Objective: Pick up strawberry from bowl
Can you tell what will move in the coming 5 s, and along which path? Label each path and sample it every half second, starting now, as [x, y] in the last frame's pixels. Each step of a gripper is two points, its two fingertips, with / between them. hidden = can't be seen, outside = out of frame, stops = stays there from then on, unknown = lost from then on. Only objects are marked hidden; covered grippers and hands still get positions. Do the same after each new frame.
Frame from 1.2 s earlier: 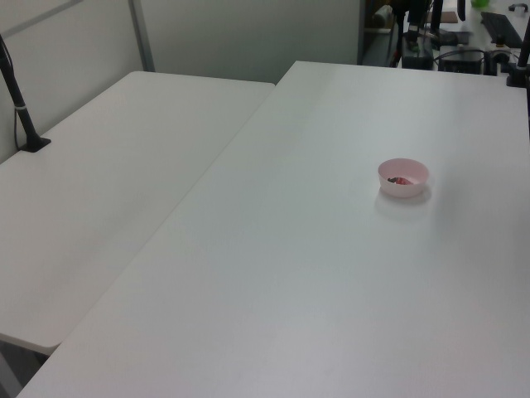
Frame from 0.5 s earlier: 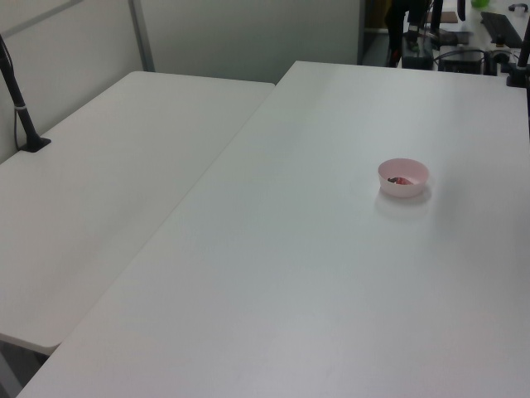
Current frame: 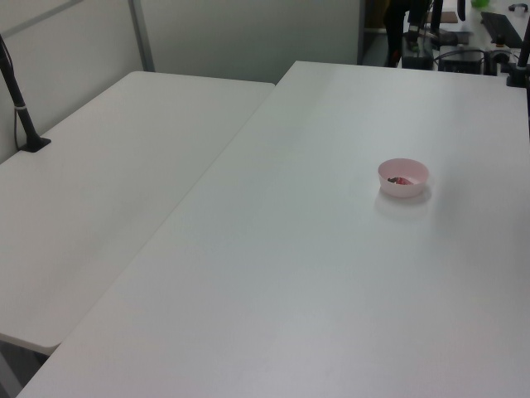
red strawberry: [402, 183] [402, 183] [402, 183] [402, 183] [402, 183] [402, 183] [401, 184] [402, 180] [409, 160] [423, 122] [422, 128]
gripper: [419, 29]/[412, 42] [417, 47]/[420, 61] [423, 90]/[429, 104] [415, 137]/[417, 149] [403, 161]/[403, 174] [402, 171]/[402, 184] [399, 181]/[398, 193] [399, 182]/[398, 191] [406, 156]/[406, 164] [421, 120]/[421, 127] [419, 126]/[419, 133]

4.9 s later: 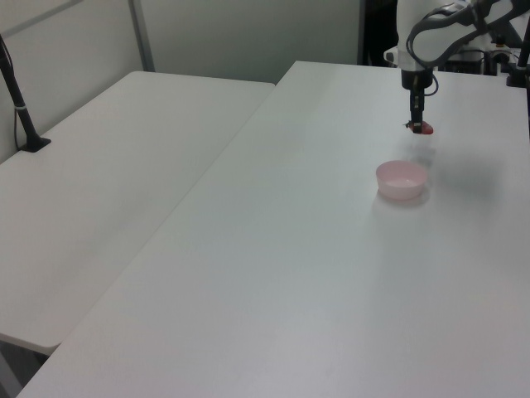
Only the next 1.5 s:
gripper: [419, 126]/[418, 133] [424, 124]/[424, 132] [418, 107]/[415, 124] [414, 61]/[402, 76]

